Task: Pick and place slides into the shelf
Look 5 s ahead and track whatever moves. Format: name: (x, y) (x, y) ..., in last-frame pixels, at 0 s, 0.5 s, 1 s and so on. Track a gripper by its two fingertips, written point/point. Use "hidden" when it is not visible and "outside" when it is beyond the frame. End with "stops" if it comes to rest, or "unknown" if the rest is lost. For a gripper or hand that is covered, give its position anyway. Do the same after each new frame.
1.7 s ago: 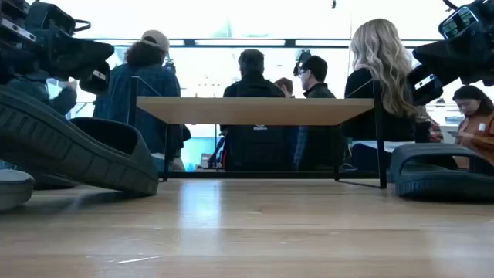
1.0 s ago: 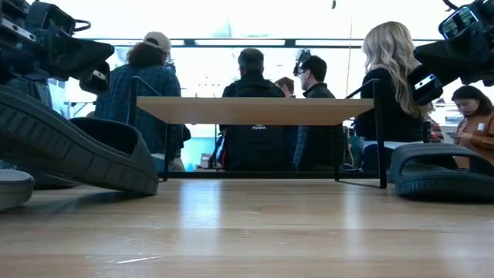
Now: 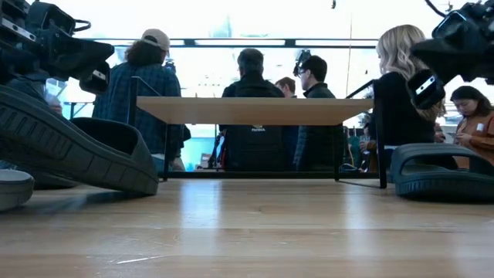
black slide sandal: (442, 164) (442, 164) (442, 164) (442, 164) (442, 164) (442, 164) (442, 164) (417, 87) (393, 34) (387, 33) (364, 117)
robot's left gripper: (119, 57)/(119, 57) (118, 57)/(118, 57) (119, 57)/(119, 57) (119, 57)/(119, 57) (120, 40)/(120, 40) (118, 17)/(118, 17) (119, 17)/(119, 17) (121, 18)/(121, 18) (121, 19)/(121, 19) (123, 23)/(123, 23) (129, 43)/(129, 43)
robot's right gripper: (411, 46)/(411, 46) outside outside (374, 24)/(380, 28) (421, 90)/(442, 96) (420, 146)/(438, 153) (419, 159)/(425, 163) (392, 79)/(392, 80) (342, 12)/(342, 13) (349, 9)/(349, 10) (305, 123)/(306, 123)

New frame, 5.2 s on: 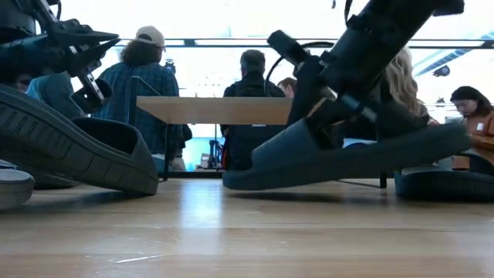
black slide sandal: (343, 155) (328, 151) (322, 169) (322, 169) (322, 169) (331, 168) (336, 167) (335, 168) (333, 171) stops
robot's left gripper: (126, 48)/(126, 48) (125, 40)/(125, 40) (121, 36)/(121, 36) (124, 57)/(124, 57) (126, 67)/(126, 67) stops
robot's right gripper: (286, 139)/(289, 142) (281, 65)/(307, 90) (415, 75)/(414, 79) (298, 92)/(298, 92) (225, 167)/(225, 167) (239, 143)/(239, 143) (331, 107)/(331, 107) (380, 143)/(381, 143) (350, 163)/(350, 163) (278, 127)/(278, 127) (255, 168)/(255, 168)

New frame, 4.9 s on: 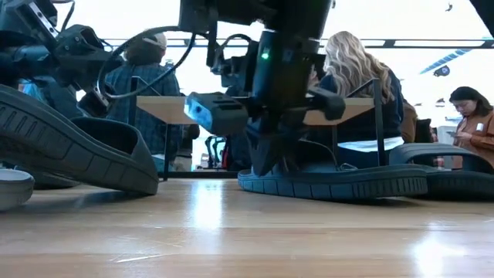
black slide sandal: (331, 175) (339, 175) (359, 174) (357, 173) (357, 173) (344, 172) (326, 171) stops
robot's right gripper: (262, 167)/(263, 167) (273, 186)/(273, 186) (298, 179)/(298, 179) (278, 154)/(278, 154) (410, 173)/(410, 173) (389, 188)/(389, 188) (344, 178)/(344, 178) (432, 146)/(432, 146) (452, 68)/(460, 67) (452, 109)/(448, 95) (445, 142)/(441, 126)

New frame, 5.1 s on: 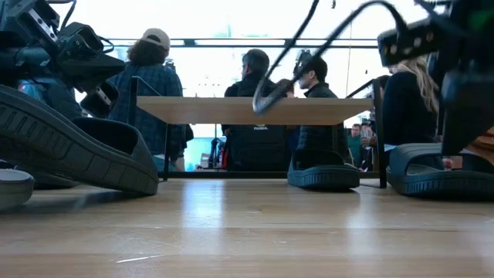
black slide sandal: (445, 174) (445, 171) (440, 150) (400, 123) (351, 170) (342, 186) (342, 186) (353, 185) (367, 183) (371, 181) (335, 179)
robot's left gripper: (130, 72)/(130, 72) (130, 72)/(130, 72) (130, 73)/(130, 73) (130, 73)/(130, 73) (110, 53)/(110, 53) (78, 26)/(78, 26) outside outside outside (35, 7)/(35, 7) outside
robot's right gripper: (443, 151)/(440, 134) (434, 158)/(434, 148) (429, 127)/(429, 127) (389, 32)/(389, 32) (312, 83)/(335, 102) (386, 39)/(394, 56) (467, 113)/(467, 113) (235, 140)/(235, 140) (409, 106)/(409, 106) outside outside

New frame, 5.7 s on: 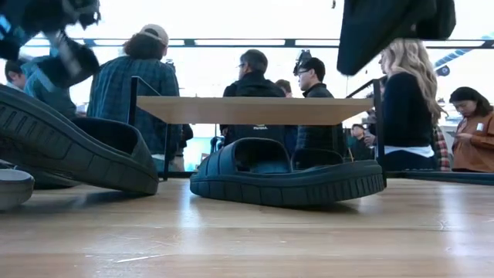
black slide sandal: (286, 175) (286, 175) (286, 175) (286, 175) (280, 173) (271, 172) stops
black slide sandal: (68, 146) (68, 146) (68, 146) (68, 146) (68, 146) (70, 152) (79, 162) (96, 159) (68, 170) (69, 175) (105, 168)
robot's left gripper: outside outside (220, 67)/(220, 67) (228, 178)/(228, 178) (237, 162)/(237, 162) (232, 147)/(232, 147) (276, 166)/(276, 166) (300, 174)/(300, 174) (313, 143)/(313, 143) (250, 143)/(250, 143) (236, 166)/(236, 166)
robot's right gripper: (346, 71)/(346, 71) (384, 54)/(384, 54) (449, 39)/(449, 39) (466, 50)/(466, 50) (465, 45)/(465, 45) (474, 58)/(474, 58) (483, 59)/(483, 59) (484, 58)/(484, 58) (480, 58)/(480, 58) (478, 59)/(478, 59) (473, 58)/(473, 58)

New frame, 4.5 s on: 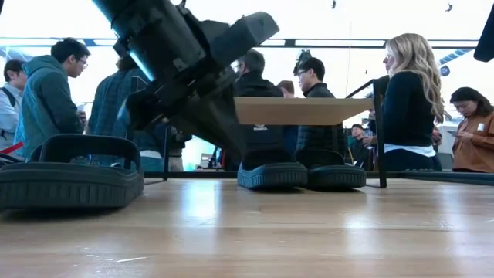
black slide sandal: (69, 175) (105, 168) (137, 159) (116, 173) stops
robot's left gripper: (250, 143)/(250, 143) (236, 166)/(236, 166) (250, 157)/(250, 157) (250, 161)/(250, 161) (213, 145)/(213, 145) (159, 53)/(159, 53) (134, 53)/(134, 53) (136, 78)/(150, 68) (147, 93)/(162, 82) (158, 111)/(173, 100) (153, 103)/(157, 101)
robot's right gripper: (478, 59)/(478, 59) (473, 58)/(473, 58) (476, 58)/(476, 58) (476, 59)/(476, 59) (467, 65)/(467, 65) (420, 71)/(420, 71) (409, 58)/(410, 58) (394, 57)/(409, 62) (394, 58)/(412, 64) (393, 58)/(412, 64) (398, 61)/(417, 65)

